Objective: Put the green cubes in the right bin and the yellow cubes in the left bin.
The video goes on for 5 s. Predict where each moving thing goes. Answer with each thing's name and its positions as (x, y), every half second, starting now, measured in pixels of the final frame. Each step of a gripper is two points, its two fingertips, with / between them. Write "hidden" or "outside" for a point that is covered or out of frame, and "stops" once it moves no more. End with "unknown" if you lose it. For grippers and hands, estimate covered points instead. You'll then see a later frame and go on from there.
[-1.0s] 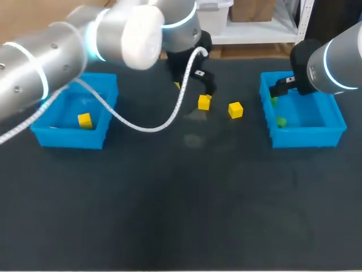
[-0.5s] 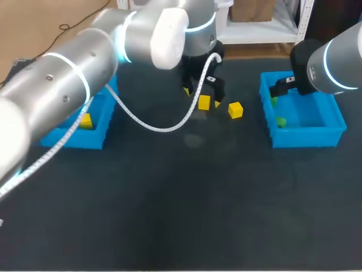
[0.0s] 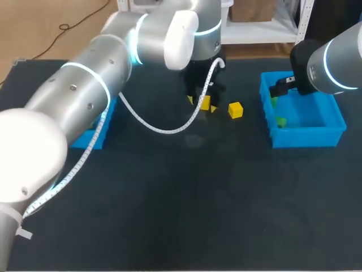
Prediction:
yellow cube: (204, 103) (188, 88) (143, 72) (96, 82) (85, 98) (77, 110) (77, 110) (77, 110) hidden hidden hidden
yellow cube: (236, 110) (236, 110) (236, 110) (236, 110) (236, 110) (236, 110) (236, 110) (236, 110) (236, 110) (236, 110) (204, 92)
robot's left gripper: (194, 102)/(212, 110) (191, 97)/(200, 100) (140, 65)/(151, 68) (77, 93)/(89, 94) (72, 99)/(100, 100) (152, 75)/(181, 84) (207, 86)/(226, 103) (218, 92)/(234, 112) (225, 97)/(239, 116) (225, 98)/(240, 118) (228, 103)/(236, 112)

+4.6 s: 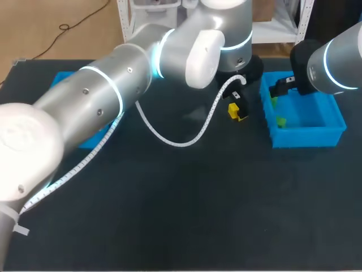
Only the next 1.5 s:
yellow cube: (236, 110) (195, 87) (155, 65) (123, 47)
robot's left gripper: (226, 98)/(240, 118) (227, 102)/(232, 109) (185, 66)/(193, 72) (105, 47)/(115, 52)

